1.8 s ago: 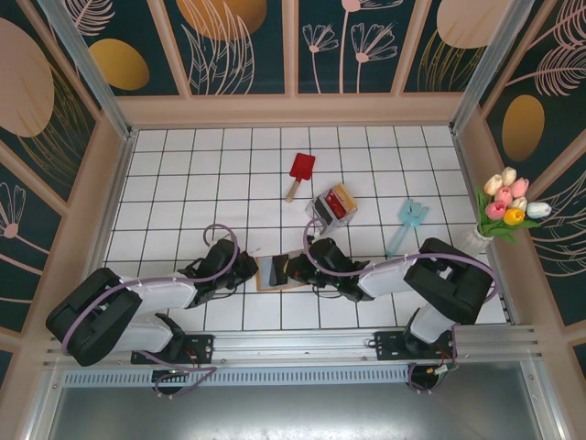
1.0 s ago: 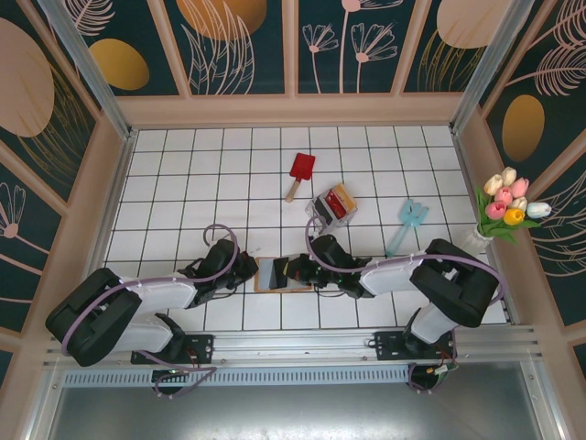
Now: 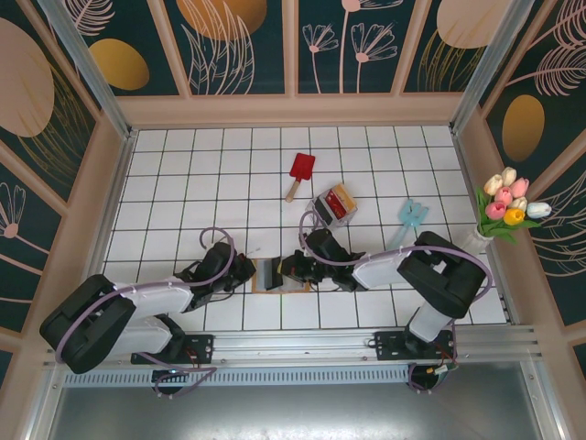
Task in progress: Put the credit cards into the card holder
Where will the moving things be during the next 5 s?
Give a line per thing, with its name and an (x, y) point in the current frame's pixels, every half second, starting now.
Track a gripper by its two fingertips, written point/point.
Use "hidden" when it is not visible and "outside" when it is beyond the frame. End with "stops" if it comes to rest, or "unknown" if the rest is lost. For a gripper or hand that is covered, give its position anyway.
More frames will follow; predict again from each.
black credit card: (274, 273) (270, 273) (276, 272) (270, 273) (279, 272) (269, 273) (263, 275) (273, 274) (269, 273) (262, 274) (261, 275)
robot's right gripper: (280, 270)/(280, 270) (276, 270)/(277, 270) (283, 269)/(283, 269) (278, 270)/(278, 270) (288, 269)/(288, 269) (277, 269)/(277, 269) (272, 271)/(272, 272) (283, 272)/(283, 272) (279, 271)/(279, 271) (269, 271)/(269, 271) (265, 267)/(273, 271)

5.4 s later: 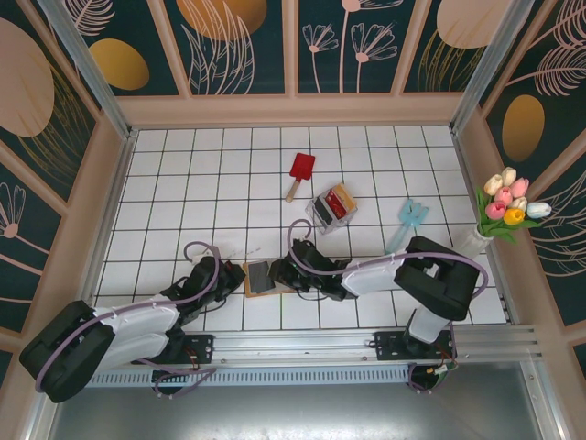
black credit card: (264, 276) (261, 277) (271, 273) (279, 269) (275, 269) (267, 265) (264, 268) (264, 269) (263, 269) (288, 239) (282, 231)
robot's left gripper: (242, 272)/(243, 271) (242, 272)/(243, 271) (242, 272)/(243, 271) (242, 272)/(243, 271) (242, 272)/(243, 271) (242, 272)/(242, 272) (241, 273)/(242, 272) (241, 273)/(242, 272) (241, 273)/(242, 272) (235, 262)/(244, 254) (267, 241)/(271, 236)
robot's right gripper: (272, 271)/(279, 275) (269, 275)/(271, 276) (279, 272)/(279, 272) (290, 263)/(290, 263) (282, 266)/(282, 266) (277, 263)/(277, 263) (277, 266)/(278, 266) (278, 265)/(279, 265) (273, 267)/(273, 267) (299, 235)/(299, 235) (292, 229)/(293, 229)

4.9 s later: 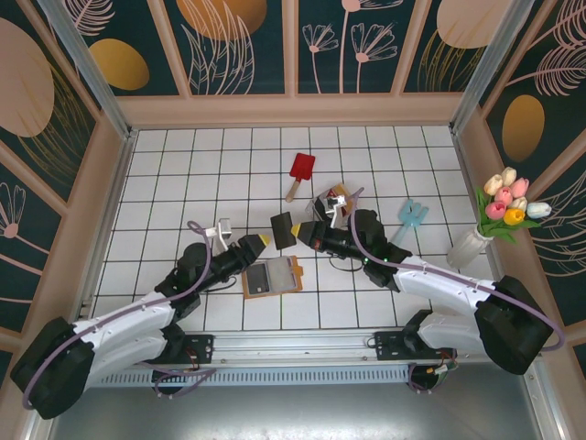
black credit card: (283, 231) (280, 231) (265, 252) (256, 270) (260, 272) (263, 271) (264, 269) (264, 273) (265, 276) (268, 277) (271, 278)
robot's left gripper: (263, 246)/(268, 239) (270, 234)/(270, 233) (254, 253)/(254, 253) (247, 273)/(248, 272) (253, 272)/(254, 272) (257, 273)/(257, 273) (259, 273)/(259, 272) (257, 274)/(257, 274) (258, 279)/(258, 279) stops
robot's right gripper: (294, 229)/(294, 229) (290, 229)/(291, 229) (299, 246)/(307, 249) (297, 264)/(306, 266) (298, 265)/(303, 266) (298, 265)/(302, 265) (299, 265)/(301, 265) (300, 253)/(304, 254) (300, 262)/(304, 263) stops

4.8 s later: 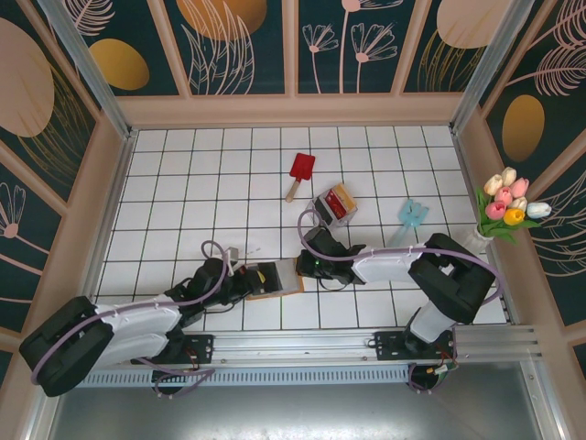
orange card holder: (274, 280) (274, 280) (274, 280) (274, 280) (273, 280) (274, 278) (278, 275) (285, 273) (301, 270) (310, 266) (312, 266)
black credit card: (260, 281) (260, 283) (260, 283) (260, 283) (260, 282) (262, 279) (265, 275) (272, 271) (288, 269) hidden hidden
black credit card: (269, 278) (273, 279) (280, 276) (285, 276) (284, 276) (284, 276) (285, 275) (290, 274) (307, 271) (311, 268) (315, 268)
robot's left gripper: (263, 279)/(263, 279) (265, 281)/(265, 280) (272, 278)/(273, 278) (275, 278)/(278, 276) (254, 271)/(264, 265) (241, 282)/(255, 274) (254, 269)/(257, 267) (266, 262)/(266, 262) (282, 256)/(283, 256) (306, 254)/(306, 254) (311, 254)/(311, 254)
robot's right gripper: (300, 265)/(302, 266) (299, 265)/(301, 266) (299, 265)/(301, 265) (299, 265)/(302, 265) (299, 255)/(304, 256) (280, 272)/(284, 272) (282, 271)/(285, 271) (285, 268)/(288, 268) (306, 255)/(310, 257) (309, 259)/(312, 260) (325, 249)/(329, 251)

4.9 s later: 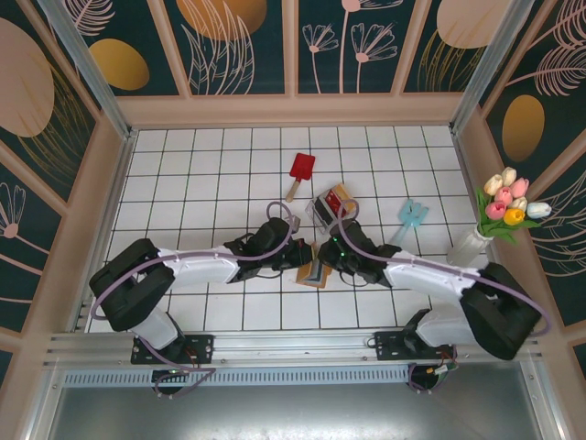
orange card holder: (314, 265) (305, 268) (296, 272) (291, 274) stops
clear box of cards: (331, 208) (331, 208) (331, 208) (331, 208) (331, 208) (331, 208) (331, 208) (333, 207) (335, 207) (340, 205) (346, 202)
robot's left gripper: (311, 254)/(312, 254) (282, 256)/(282, 255) (253, 276)/(263, 274) (249, 258)/(264, 254) (259, 239)/(276, 233) (273, 232)/(289, 226) stops
robot's right gripper: (322, 253)/(326, 255) (325, 255)/(329, 257) (321, 236)/(328, 238) (351, 192)/(363, 194) (341, 186)/(353, 185) (322, 203)/(331, 201) (321, 210)/(331, 206) (327, 206)/(333, 203) (329, 204)/(334, 202) (332, 199)/(334, 199) (326, 189)/(326, 188)

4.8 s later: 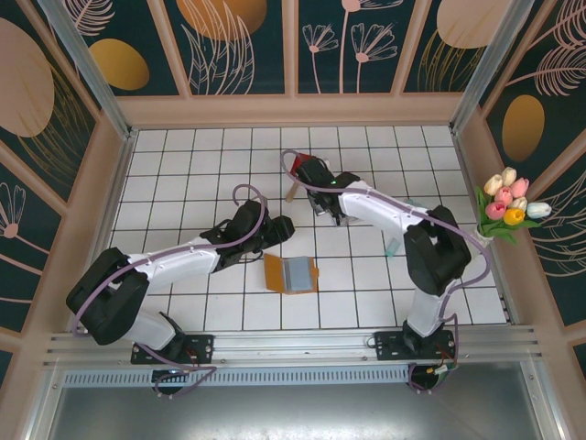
black credit card: (327, 205) (313, 204) (301, 206) (294, 227) (287, 248) (279, 264) (284, 269) (284, 272) stops
robot's left gripper: (275, 232)/(290, 226) (280, 222)/(290, 215) (290, 210)/(294, 205) (291, 212)/(291, 211) (283, 246)/(283, 246) (275, 262)/(275, 261) (278, 268)/(278, 268) (279, 271)/(280, 271) (279, 278)/(280, 277) (276, 276)/(276, 276) (274, 275)/(274, 275)
robot's right gripper: (332, 196)/(332, 196) (329, 188)/(329, 189) (310, 201)/(310, 201) (308, 207)/(309, 208) (311, 243)/(318, 246) (309, 256)/(317, 257) (310, 264)/(316, 266) stops

